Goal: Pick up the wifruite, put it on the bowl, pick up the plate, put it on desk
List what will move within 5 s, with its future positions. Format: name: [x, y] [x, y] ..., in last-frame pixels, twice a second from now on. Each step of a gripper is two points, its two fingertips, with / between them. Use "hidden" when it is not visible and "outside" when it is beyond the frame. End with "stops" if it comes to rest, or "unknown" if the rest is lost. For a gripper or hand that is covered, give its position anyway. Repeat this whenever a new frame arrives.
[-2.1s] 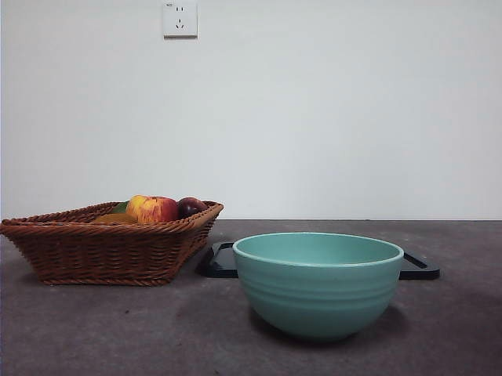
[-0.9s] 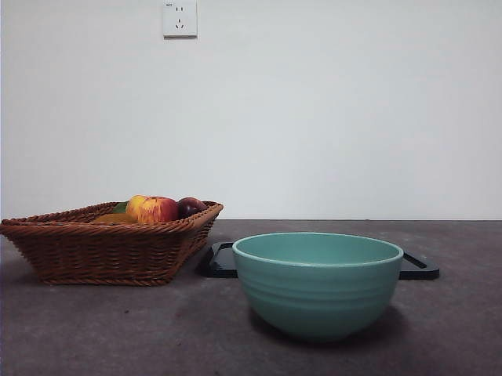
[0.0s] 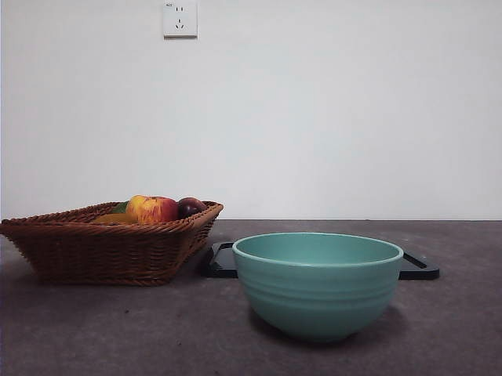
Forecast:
brown kiwi fruit: [115, 233] [115, 233] [115, 233] [115, 233] [115, 233] [115, 233] [115, 233] [168, 140] [297, 176] [311, 272] [320, 280]
left gripper: outside outside outside outside [50, 118]/[119, 94] [82, 222]/[147, 219] [92, 230]/[138, 228] [143, 133]/[197, 132] [268, 168]/[334, 167] [288, 253]/[345, 256] [294, 188]/[360, 175]

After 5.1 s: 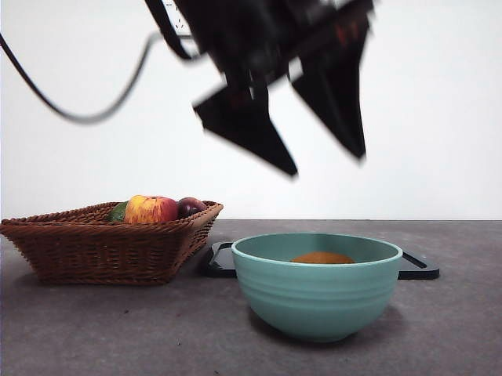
brown kiwi fruit: [322, 281] [322, 281] [322, 281] [322, 281] [322, 281] [322, 281] [322, 281] [321, 280] [316, 277] hidden [309, 212]
teal ribbed bowl: [318, 284] [318, 284] [318, 284] [318, 284] [318, 284] [318, 284] [318, 284] [316, 283] [304, 256] [300, 195] [304, 201]
left gripper: [295, 175]/[362, 159] [172, 6]/[214, 0] [79, 22]/[103, 0] [76, 48]/[90, 0] stops
right gripper: outside outside outside outside [441, 26]/[484, 81] [377, 170]/[427, 199] [353, 235]/[388, 244] [356, 257]/[373, 262] [346, 229]/[356, 232] [337, 173]/[345, 175] [336, 183]/[343, 185]

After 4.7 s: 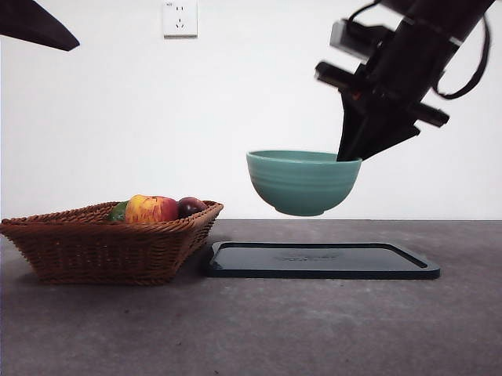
brown kiwi fruit: hidden [309, 213] [306, 233] hidden hidden hidden hidden hidden hidden hidden hidden
teal ribbed bowl: [304, 182] [303, 213] [301, 233] [300, 237] stops
left gripper: [77, 47]/[90, 0] [77, 47]/[90, 0] [77, 47]/[90, 0] [77, 47]/[90, 0] [77, 47]/[90, 0] [77, 47]/[90, 0] [77, 46]/[90, 0] [78, 46]/[90, 0] [78, 46]/[90, 0] [101, 28]/[114, 0] [165, 33]/[188, 0]
right gripper: [339, 162]/[346, 164] [335, 196]/[341, 198] [332, 217]/[338, 218] [329, 209]/[347, 212] [340, 140]/[366, 147] [388, 37]/[415, 51] [443, 5]/[469, 32] [469, 7]/[491, 40] [481, 8]/[500, 42] stops

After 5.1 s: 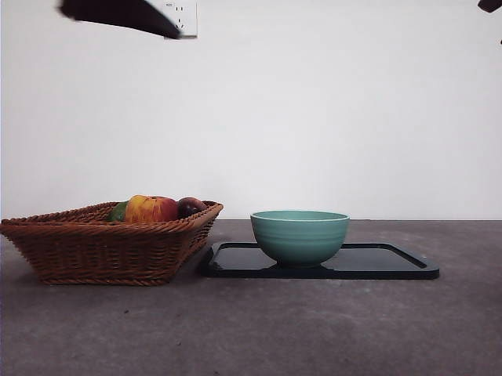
brown kiwi fruit: hidden hidden hidden hidden [307, 204] [222, 32] [134, 77] [113, 198] [119, 234] stops
left gripper: [180, 35]/[206, 0] [262, 120]/[297, 97] [287, 204]/[321, 204] [295, 228]/[319, 227] [293, 200]/[322, 203] [205, 28]/[240, 29] [111, 68]/[156, 67] [91, 196]/[137, 195] [89, 224]/[144, 220] [98, 94]/[149, 60] [97, 62]/[129, 0]
right gripper: [481, 8]/[500, 42] [482, 8]/[500, 43] [486, 11]/[500, 46] [490, 13]/[500, 47] [490, 14]/[500, 48] [488, 13]/[500, 48] [482, 10]/[500, 44] stops

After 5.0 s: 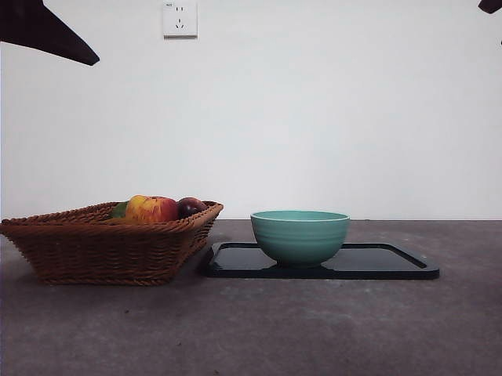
teal ribbed bowl: [300, 237] [300, 237] [300, 237] [300, 237] [300, 237] [306, 173] [340, 92] [335, 179] [319, 270] [315, 286] [315, 286]
right gripper: [481, 9]/[500, 43] [479, 9]/[500, 43] [399, 37]/[441, 66] [340, 147]/[376, 162] [331, 217]/[354, 228] [340, 163]/[350, 167] [381, 80]/[394, 85] [376, 162]/[389, 166] [359, 248]/[370, 251] [347, 202]/[375, 210] [377, 61]/[414, 81]

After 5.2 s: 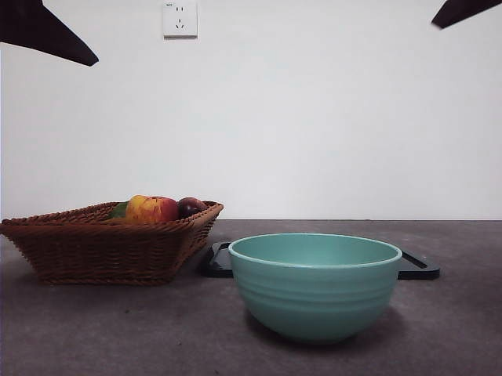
left gripper: [96, 63]/[129, 0] [97, 63]/[129, 0] [102, 50]/[124, 9] [109, 34]/[115, 24] [109, 34]/[115, 24] outside outside outside outside outside outside
right gripper: [398, 0]/[435, 26] [435, 0]/[466, 13] [435, 0]/[465, 13] outside outside outside outside outside outside outside outside

